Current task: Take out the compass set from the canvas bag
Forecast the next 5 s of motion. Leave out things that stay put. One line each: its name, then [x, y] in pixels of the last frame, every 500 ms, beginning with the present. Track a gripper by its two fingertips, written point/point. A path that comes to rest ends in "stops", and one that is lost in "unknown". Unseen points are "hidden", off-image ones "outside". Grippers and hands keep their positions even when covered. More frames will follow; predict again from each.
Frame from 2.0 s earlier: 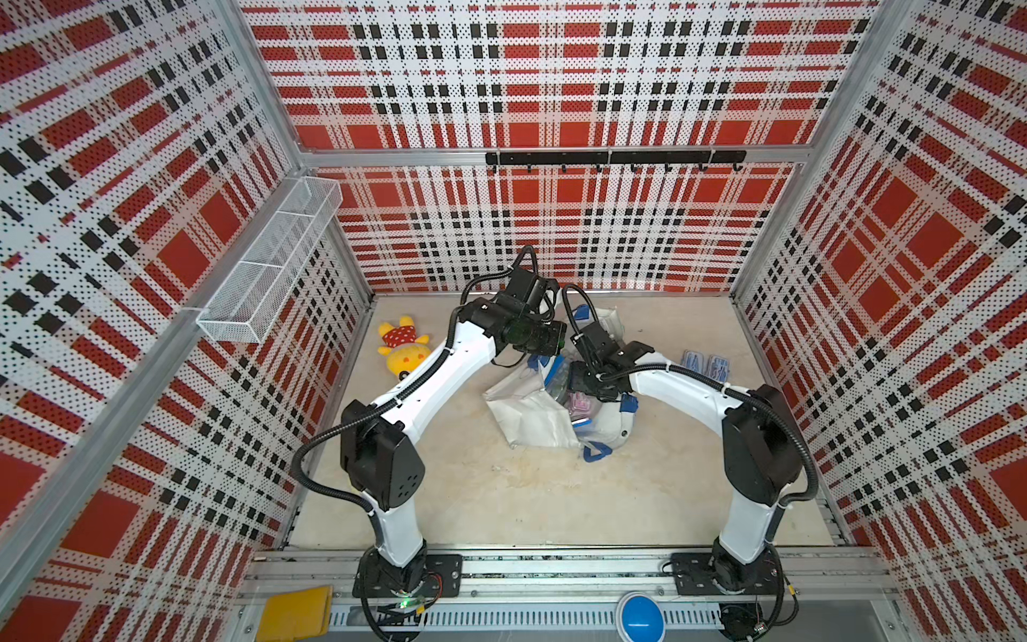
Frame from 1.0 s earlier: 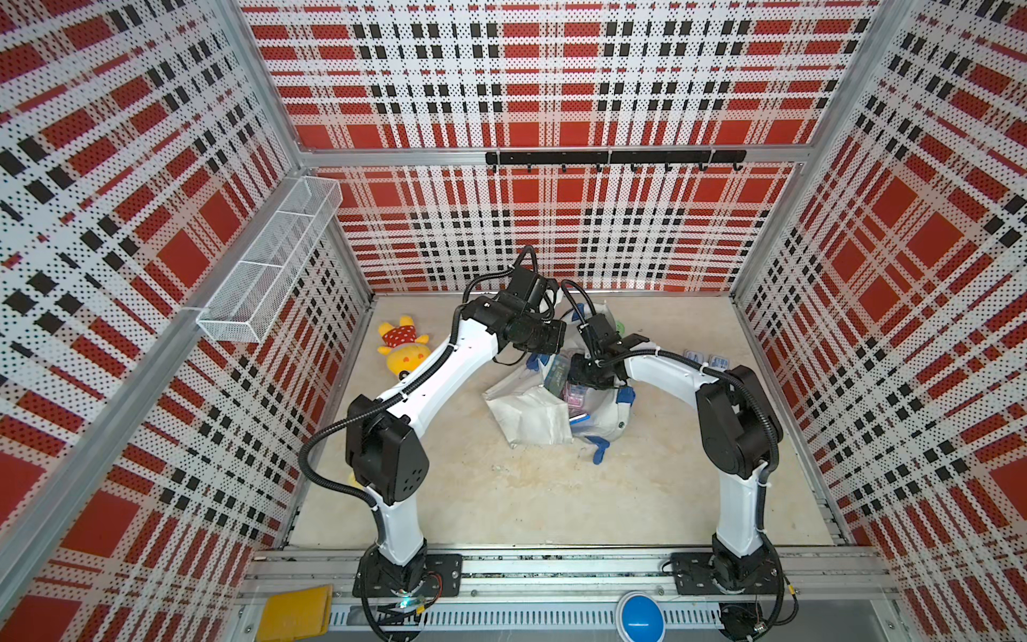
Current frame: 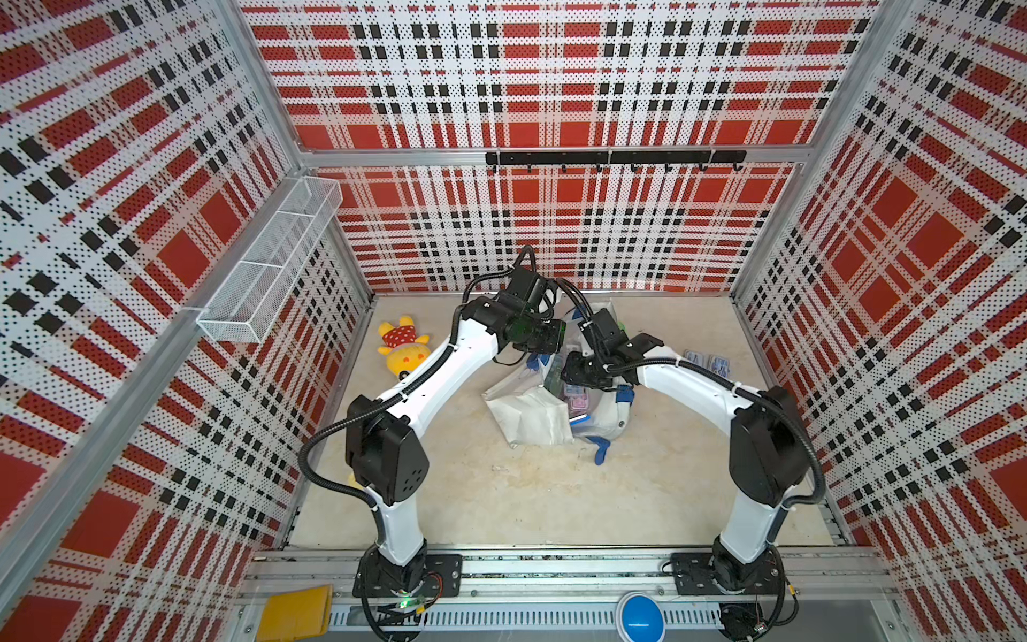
small clear compass case with red label: [575, 368] [594, 366] [653, 355] [666, 367] [661, 369] [663, 375] [663, 377] hidden hidden hidden hidden
robot's right gripper: [561, 377]/[576, 379] [580, 384]/[595, 386] [639, 363]/[656, 368] [650, 365]/[665, 372] [649, 373]/[664, 379] [654, 381]/[669, 386] [653, 372]/[675, 381] [620, 350]/[636, 355] [576, 393]/[591, 396] [563, 391]/[585, 397] [567, 390]/[590, 396]

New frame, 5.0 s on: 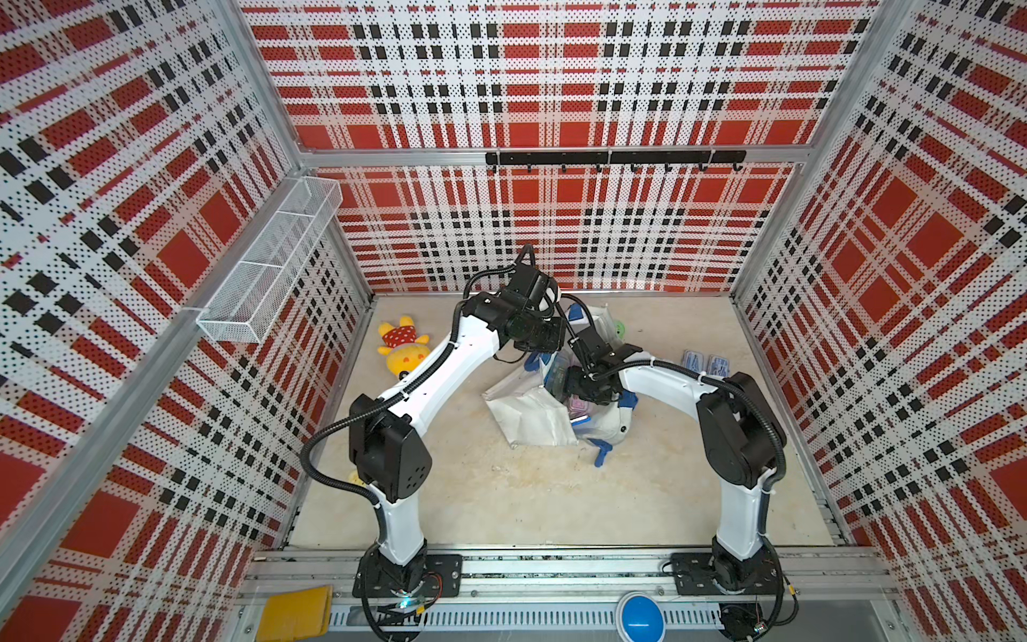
pink compass case: [579, 388] [579, 388] [579, 384] [590, 370] [638, 362] [695, 415] [696, 440] stops
robot's right gripper: [567, 390]/[590, 396] [568, 388]/[587, 393] [563, 387]/[581, 391] [571, 381]/[591, 385] [626, 361]/[646, 369] [679, 424]/[699, 434] [680, 445]/[701, 455] [682, 450]/[705, 461] [683, 422]/[708, 436] [608, 390]/[622, 394] [568, 391]/[579, 401]

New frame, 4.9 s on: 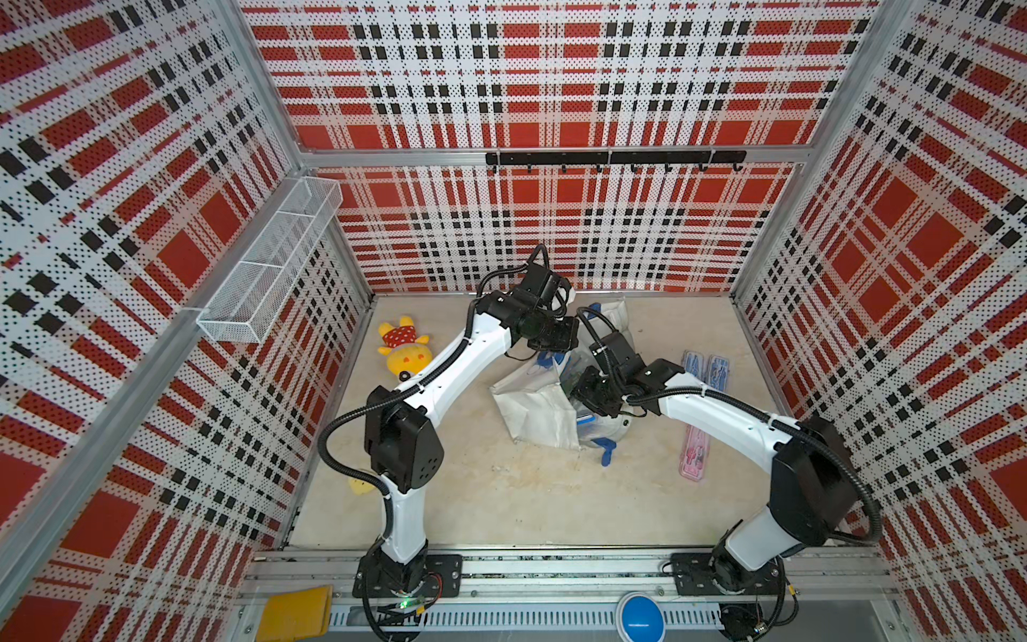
clear case with dark green compass: [575, 380] [575, 384] [575, 388] [573, 387] [570, 380] [575, 371] [626, 359] [668, 396] [665, 437] [663, 448] [663, 449]
robot's left gripper: [577, 344]/[579, 344] [582, 346]/[584, 346] [582, 347]/[583, 348] [581, 348]/[583, 348] [571, 341]/[573, 341] [567, 338]/[569, 338] [565, 337]/[567, 337] [559, 334]/[561, 334] stops
robot's right gripper: [571, 393]/[583, 401] [567, 380]/[580, 398] [566, 379]/[578, 398] [565, 383]/[573, 398] [548, 382]/[560, 393] [555, 372]/[569, 380] [596, 369]/[612, 375] [659, 395]/[674, 405] [650, 444]/[665, 454] [649, 452]/[668, 463] [651, 415]/[670, 426]

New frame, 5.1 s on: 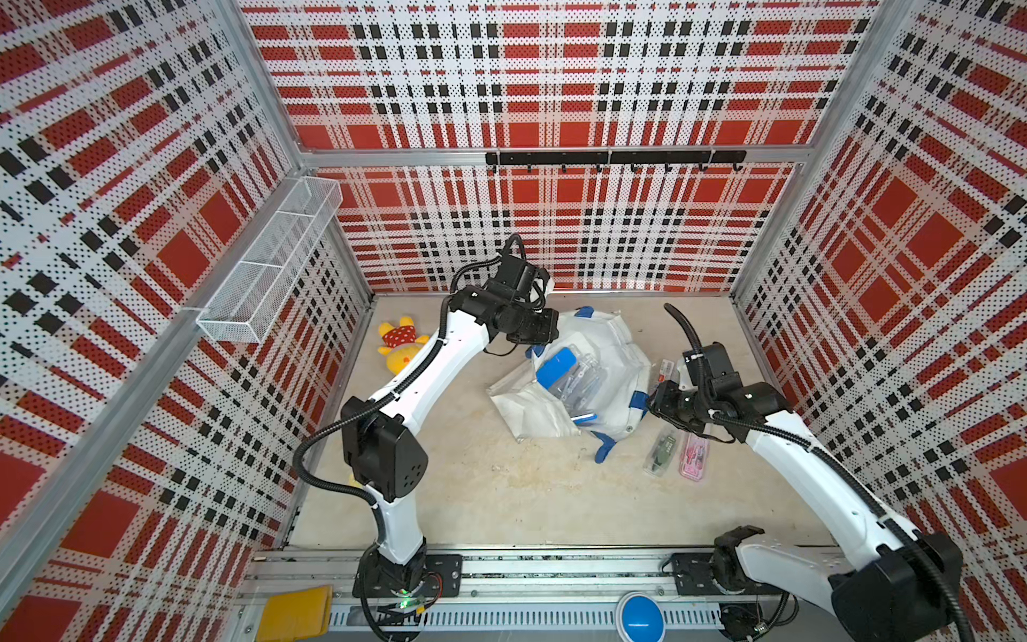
white canvas bag with blue handles: [573, 380] [573, 383] [573, 386] [572, 387] [570, 387] [569, 386] [568, 385] [561, 386] [544, 387] [526, 388] [528, 387]
clear compass case: [587, 388] [588, 390] [585, 390] [578, 390] [572, 388] [567, 386] [563, 384] [565, 387] [561, 390] [544, 392] [600, 357]
long light blue compass case: [583, 419] [583, 421] [583, 422] [583, 422] [583, 421] [582, 421] [580, 422] [574, 425] [563, 423] [544, 421] [544, 421]
bright blue and clear case: [557, 368] [559, 369] [561, 371] [560, 372] [558, 373] [556, 374] [551, 375] [544, 377] [534, 377] [513, 382] [512, 382]
robot's left gripper: [557, 335]/[558, 335] [565, 339]/[566, 339] [569, 346]/[570, 346] [570, 349]/[571, 349] [569, 350]/[571, 350] [567, 350]/[569, 350] [559, 346]/[560, 346] [551, 343]/[553, 344] [528, 344]/[529, 344] [496, 351]/[498, 351] [495, 350]/[496, 350]
robot's right gripper: [645, 404]/[661, 413] [598, 405]/[610, 410] [578, 397]/[596, 409] [576, 385]/[594, 400] [576, 391]/[586, 402] [568, 387]/[572, 391] [563, 376]/[566, 380] [564, 377]/[568, 380] [557, 379]/[561, 382] [542, 382]/[546, 385] [573, 369]/[576, 371]

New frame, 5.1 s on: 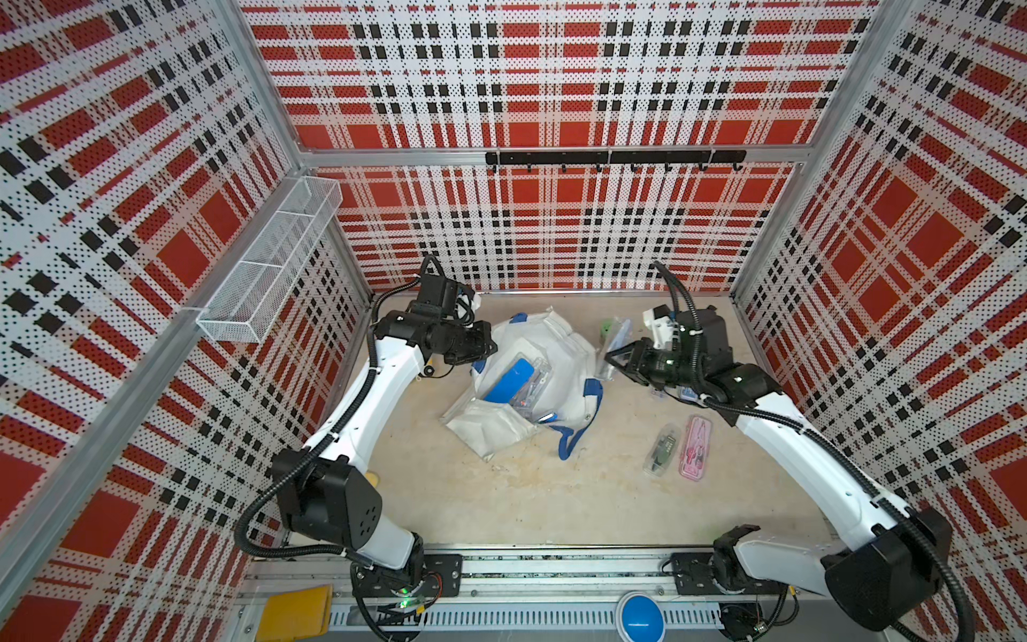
clear compass case: [615, 348] [663, 368] [647, 367] [640, 367] stops
long light blue compass case: [544, 421] [544, 421] [544, 422] [544, 422] [544, 422] [542, 428] [541, 436] stops
robot's left gripper: [495, 349]/[497, 349] [500, 350]/[502, 350] [502, 351]/[504, 351] [503, 352]/[505, 352] [505, 351]/[506, 350] [505, 349]/[507, 349] [518, 352]/[520, 351] [523, 356]/[525, 356] stops
robot's right gripper: [605, 358]/[609, 361] [653, 369]/[658, 373] [635, 369]/[639, 373] [628, 366]/[632, 370] [629, 371]/[634, 376] [635, 352]/[648, 364] [557, 382]/[574, 381] [535, 420]/[556, 421] [540, 435]/[564, 443] [538, 431]/[559, 447] [541, 428]/[552, 440]

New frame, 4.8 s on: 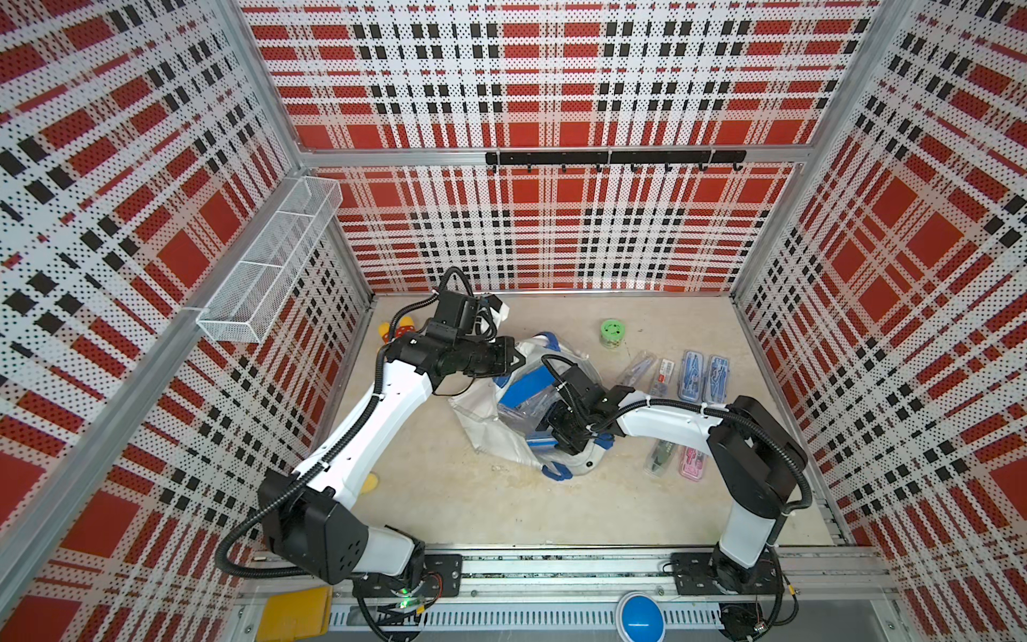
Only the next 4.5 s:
white canvas bag with blue handles: [531, 408] [530, 406] [530, 404] [531, 401] [531, 398] [528, 390] [525, 384] stops
long light blue compass case: [542, 443] [541, 433] [538, 421] [551, 408] [584, 374] [640, 366] [664, 387] [628, 423] [617, 437] [616, 438]
robot's left gripper: [523, 361]/[525, 361] [523, 363]/[525, 363] [517, 359]/[518, 359] [511, 355]/[512, 354] [510, 354]/[512, 353] [505, 346]/[507, 346] stops
robot's right gripper: [538, 429]/[555, 445] [540, 425]/[548, 433] [538, 410]/[544, 415] [556, 392]/[562, 395] [599, 356]/[603, 358] [675, 341]/[678, 345] [681, 371]/[685, 375] [646, 401]/[650, 404] [630, 410]/[643, 416] [619, 397]/[631, 400]

